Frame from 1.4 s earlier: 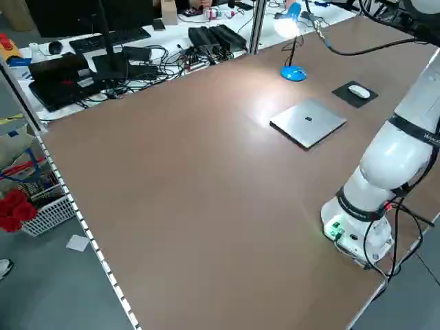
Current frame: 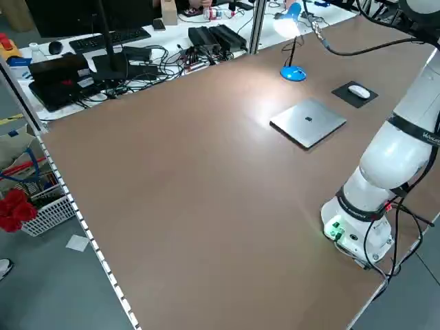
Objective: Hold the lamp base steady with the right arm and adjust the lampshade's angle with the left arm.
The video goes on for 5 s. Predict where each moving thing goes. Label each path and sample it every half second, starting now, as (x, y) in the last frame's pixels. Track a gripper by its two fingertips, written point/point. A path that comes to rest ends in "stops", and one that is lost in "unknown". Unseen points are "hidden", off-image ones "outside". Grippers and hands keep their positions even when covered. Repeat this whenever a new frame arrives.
right gripper: outside outside outside (297, 52)/(299, 54) (293, 57)/(295, 60) (289, 63)/(291, 65) stops

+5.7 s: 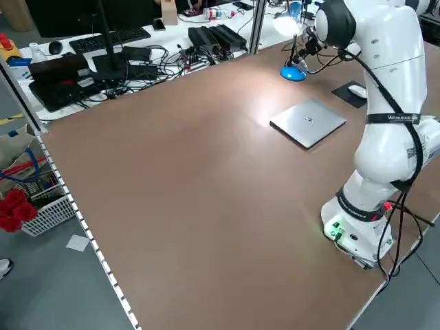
left gripper: (287, 3)/(302, 4) (286, 8)/(302, 9) (286, 11)/(302, 13) (286, 13)/(301, 15) stops

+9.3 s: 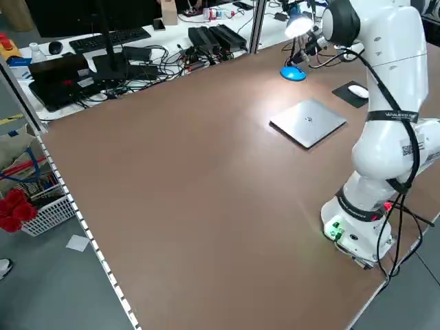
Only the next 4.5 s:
right gripper: (289, 63)/(291, 66) (288, 63)/(291, 66) (288, 63)/(290, 66) (288, 63)/(290, 66) (287, 63)/(290, 65) (293, 60)/(295, 63) (298, 57)/(300, 60) outside outside outside

